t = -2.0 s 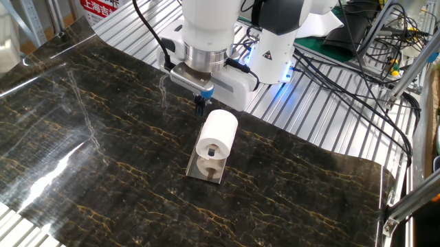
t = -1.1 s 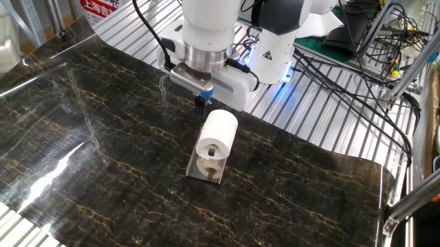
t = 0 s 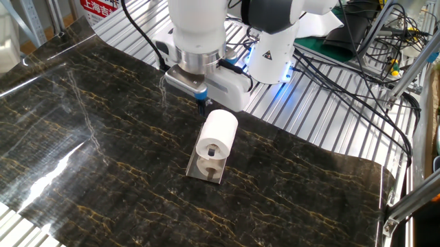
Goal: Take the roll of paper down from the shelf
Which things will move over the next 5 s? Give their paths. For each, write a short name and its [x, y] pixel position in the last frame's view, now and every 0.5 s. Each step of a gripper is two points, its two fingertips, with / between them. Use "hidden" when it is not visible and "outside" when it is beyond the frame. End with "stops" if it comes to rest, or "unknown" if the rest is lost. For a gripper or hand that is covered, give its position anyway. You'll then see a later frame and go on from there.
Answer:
gripper: [204, 113]/[204, 113] [208, 117]/[208, 117] [208, 120]/[208, 120] [208, 126]/[208, 126] [206, 130]/[206, 130] [206, 130]/[206, 130] [206, 129]/[206, 129] [206, 129]/[206, 129] [206, 129]/[206, 129] [207, 128]/[207, 128] [213, 124]/[213, 124]

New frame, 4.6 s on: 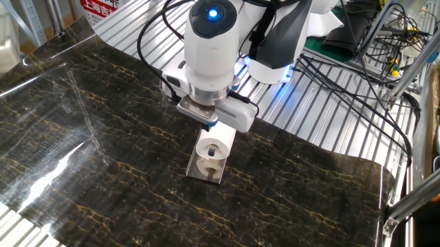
gripper: [207, 128]/[207, 128] [214, 124]/[214, 124] [217, 122]/[217, 122] [219, 121]/[219, 121] [219, 121]/[219, 121] [219, 121]/[219, 121] [205, 116]/[234, 127] [205, 123]/[233, 132] [205, 125]/[233, 134] stops

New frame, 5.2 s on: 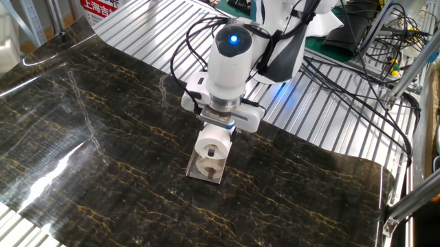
white paper roll: [216, 134] [216, 134] [216, 134] [217, 134] [219, 134] [220, 135] [219, 140] [217, 145] [215, 151] [212, 158] [210, 165]
gripper: [203, 130]/[231, 139] [203, 131]/[231, 140] [203, 131]/[231, 140] [208, 132]/[227, 139] [213, 128]/[232, 136] [212, 131]/[232, 140] [210, 134]/[230, 143] [208, 140]/[228, 149] [205, 145]/[226, 154] [206, 152]/[226, 161] [200, 160]/[221, 169]

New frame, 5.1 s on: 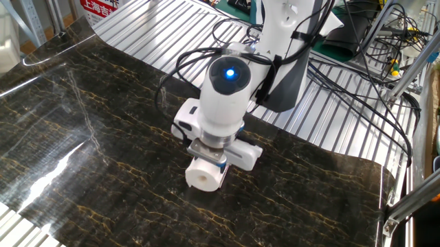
white paper roll: [210, 165] [206, 168] [203, 170] [197, 172] [193, 174] [190, 174] [183, 172] [177, 158] [179, 145] [181, 137] [183, 129]
gripper: [199, 160]/[220, 170] [194, 164]/[215, 174] [193, 165]/[213, 175] [187, 167]/[208, 178] [183, 168]/[205, 178] [180, 169]/[202, 178] [171, 167]/[194, 175] [163, 151]/[186, 159] [168, 139]/[190, 147] [170, 135]/[191, 142] [170, 126]/[190, 134]

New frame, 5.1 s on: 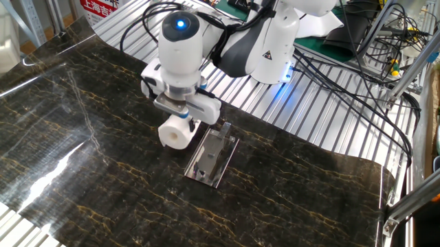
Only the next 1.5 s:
white paper roll: [184, 126] [183, 126] [182, 128] [178, 137]

